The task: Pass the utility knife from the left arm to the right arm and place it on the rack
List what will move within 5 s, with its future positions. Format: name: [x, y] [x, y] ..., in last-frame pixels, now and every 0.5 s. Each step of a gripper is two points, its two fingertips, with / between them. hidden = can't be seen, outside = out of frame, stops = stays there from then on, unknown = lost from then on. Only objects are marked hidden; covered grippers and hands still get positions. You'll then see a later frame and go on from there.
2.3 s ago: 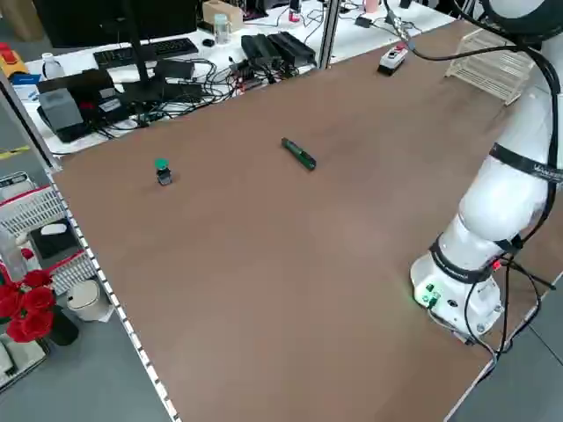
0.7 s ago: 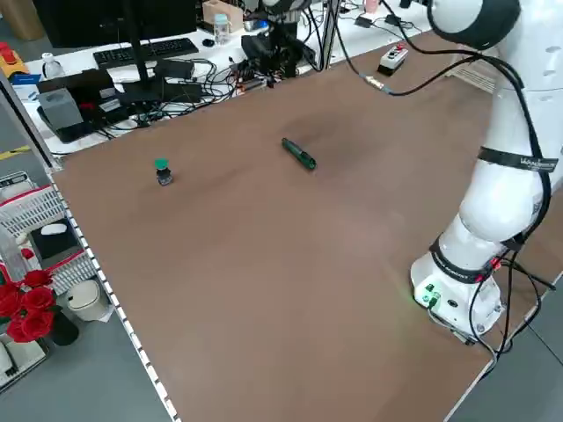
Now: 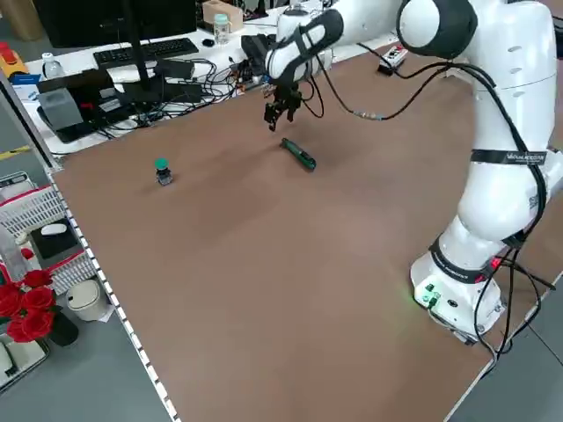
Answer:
green and black utility knife: [299, 154] [299, 154] [299, 154] [299, 153] [300, 153] [301, 152] [304, 131] [326, 102] [352, 71] [379, 41] [397, 25]
left gripper: [272, 130]/[290, 120] [277, 138]/[294, 129] [282, 146]/[298, 138] [285, 150]/[298, 142] [287, 150]/[296, 144] [288, 150]/[294, 146] [288, 131]/[292, 126] [310, 104]/[314, 100] [338, 78]/[342, 73] [366, 51]/[369, 46] [385, 36]/[388, 31]

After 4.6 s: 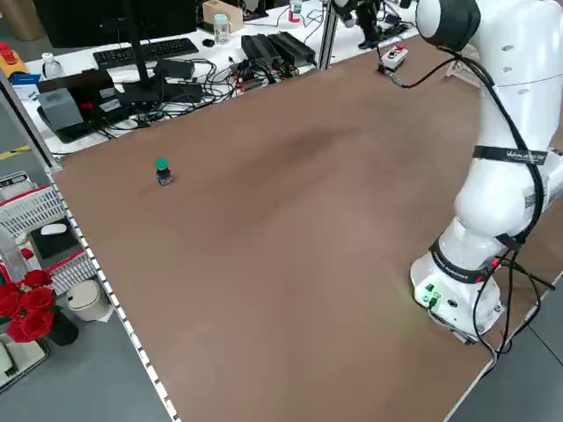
green and black utility knife: [384, 35] [401, 23] [414, 13] stops
left gripper: [371, 46]/[375, 40] [388, 34]/[391, 29] [402, 25]/[405, 19] [406, 25]/[408, 19] [407, 25]/[410, 19] [409, 25]/[412, 19] [409, 25]/[412, 19] [409, 25]/[412, 19] [409, 25]/[412, 19] [409, 23]/[410, 18] [407, 15]/[400, 12]

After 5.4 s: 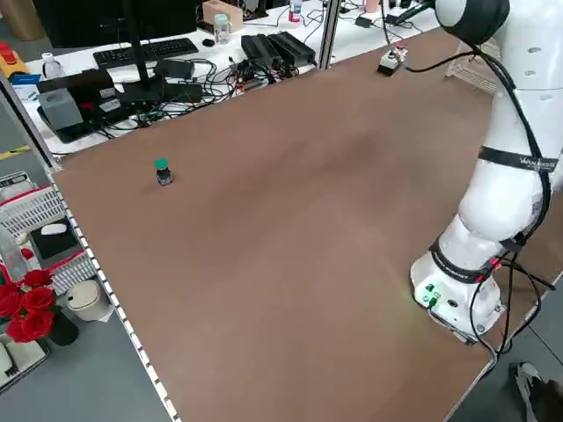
green and black utility knife: [413, 11] [420, 1] hidden hidden hidden [496, 33] [495, 38] [495, 42] [494, 46] stops
left gripper: [406, 8]/[391, 7] [333, 11]/[329, 3] [301, 30]/[306, 18] [296, 28]/[311, 18] [296, 23]/[318, 15] outside outside outside outside outside outside
right gripper: [428, 7]/[425, 3] outside outside outside outside [505, 33]/[508, 29] [504, 39]/[508, 34] [504, 44]/[507, 40] [502, 49]/[506, 45] [499, 51]/[506, 47] [497, 51]/[509, 46]

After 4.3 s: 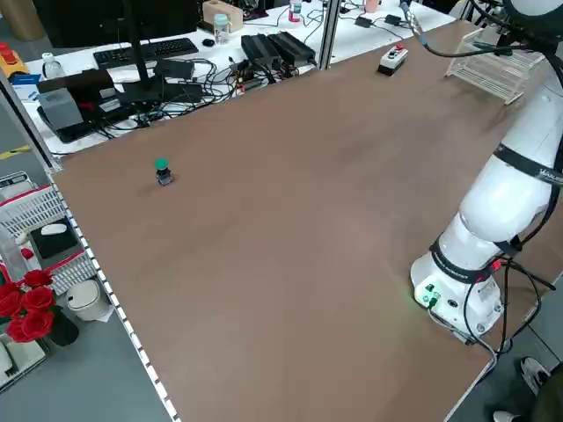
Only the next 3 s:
right gripper: [500, 51]/[505, 47] [498, 51]/[508, 46] [496, 51]/[511, 45] [497, 45]/[513, 40] [498, 39]/[514, 34] [500, 33]/[515, 29] [501, 26]/[516, 23]

